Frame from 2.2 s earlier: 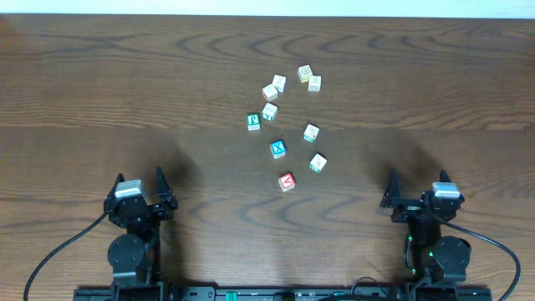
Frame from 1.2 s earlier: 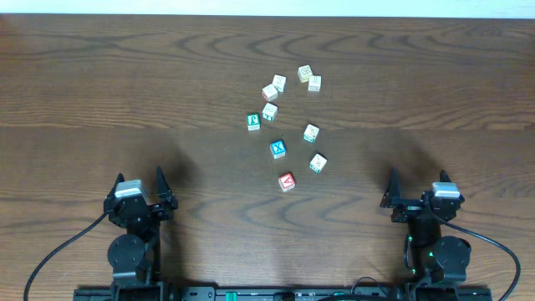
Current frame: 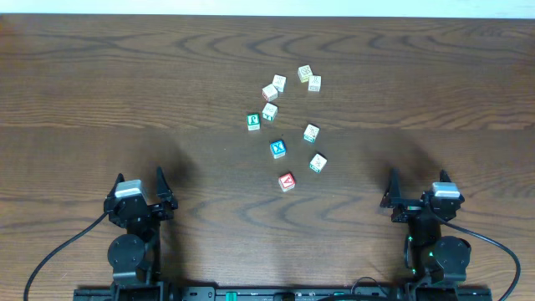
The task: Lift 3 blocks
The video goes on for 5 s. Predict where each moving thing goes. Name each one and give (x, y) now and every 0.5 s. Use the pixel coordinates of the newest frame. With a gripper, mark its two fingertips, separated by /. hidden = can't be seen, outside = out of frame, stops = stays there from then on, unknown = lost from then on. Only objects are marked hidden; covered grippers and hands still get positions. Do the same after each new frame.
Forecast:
robot's right gripper: (393, 170)/(439, 173) (393, 170)/(440, 173) (393, 170)/(440, 173) (393, 170)/(440, 173) (393, 170)/(440, 173) (387, 171)/(432, 170) (377, 171)/(422, 165) (382, 150)/(427, 143) (365, 156)/(404, 149) (362, 144)/(399, 143) (319, 147)/(352, 154)

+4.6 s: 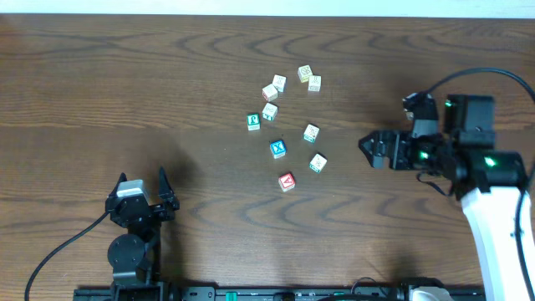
robot's right gripper: (358, 142)/(395, 144) (316, 149)/(350, 158) (312, 151)/(341, 170) (313, 156)/(331, 166) (315, 160)/(329, 166) (309, 166)/(319, 168) (309, 170)/(324, 170) (301, 170)/(324, 170) (301, 174)/(330, 173) (291, 144)/(329, 143) (294, 121)/(328, 129)

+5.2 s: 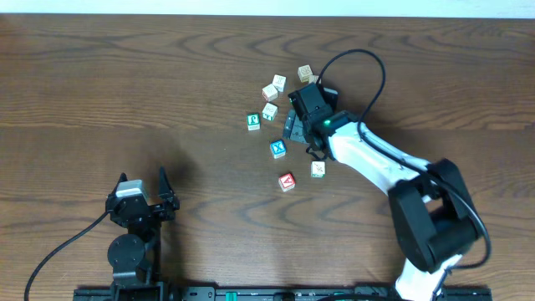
robot's right gripper: (294, 125)/(326, 134) (302, 134)/(319, 139) (309, 140)/(318, 142) (316, 142)/(325, 143) (343, 142)/(353, 144) (345, 161)/(355, 163) (335, 175)/(345, 177) (328, 174)/(344, 176) (328, 174)/(344, 176) (330, 165)/(351, 167) (305, 187)/(333, 179)

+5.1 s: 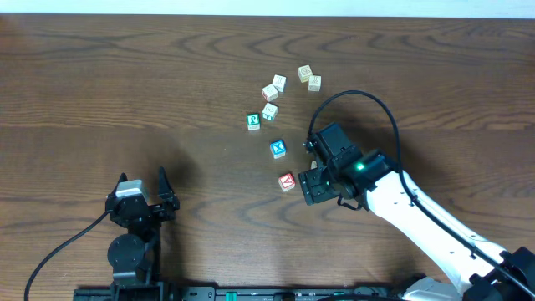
red letter block: (287, 181) (287, 181) hidden hidden hidden hidden hidden hidden hidden hidden (301, 171)
robot's left gripper: (126, 174)/(161, 168) (126, 174)/(161, 168) (126, 174)/(161, 168) (126, 174)/(161, 168) (126, 174)/(161, 168) (126, 174)/(161, 168) (126, 174)/(161, 168) (126, 174)/(161, 168) (126, 174)/(161, 168) (126, 174)/(161, 168) (141, 170)/(176, 170)
robot's right gripper: (304, 188)/(332, 178) (292, 194)/(318, 181) (278, 190)/(304, 173) (279, 188)/(297, 175) (278, 186)/(296, 174) (279, 189)/(296, 178) (284, 183)/(297, 175) (289, 174)/(300, 169) (294, 170)/(307, 165) (286, 167)/(305, 160) (295, 137)/(308, 133)

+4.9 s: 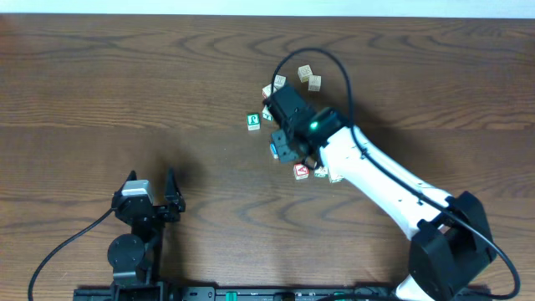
robot's left gripper: (136, 171)/(171, 169) (168, 172)/(199, 175) (216, 169)/(243, 176) stops
robot's right gripper: (288, 143)/(301, 138) (360, 125)/(367, 125) (375, 151)/(375, 151) (355, 182)/(355, 182) (340, 180)/(341, 180) (343, 192)/(343, 192) (334, 192)/(334, 192) (335, 188)/(335, 188) (334, 188)/(334, 188) (332, 186)/(332, 186) (328, 187)/(328, 187)

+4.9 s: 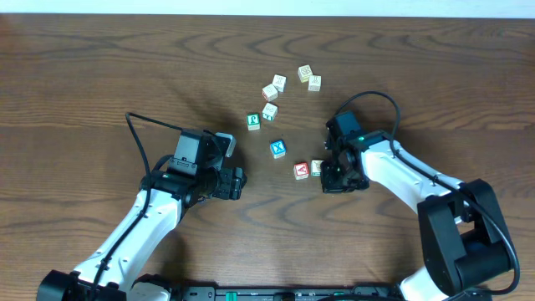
robot's left gripper: (219, 172)/(245, 179) (219, 172)/(245, 179) (219, 172)/(245, 179) (219, 172)/(245, 179) (219, 172)/(245, 179) (219, 172)/(245, 179) (235, 176)/(241, 178) (258, 173)/(268, 176) (269, 172)/(271, 173) (271, 169)/(272, 169) (272, 168)/(273, 169)
robot's right gripper: (331, 187)/(331, 187) (326, 186)/(327, 185) (329, 188)/(329, 188) (328, 185)/(328, 185) (328, 184)/(328, 184) (342, 194)/(342, 194) (349, 184)/(349, 184) (352, 179)/(352, 179) (340, 172)/(340, 172) (336, 170)/(336, 170) (331, 170)/(331, 170)

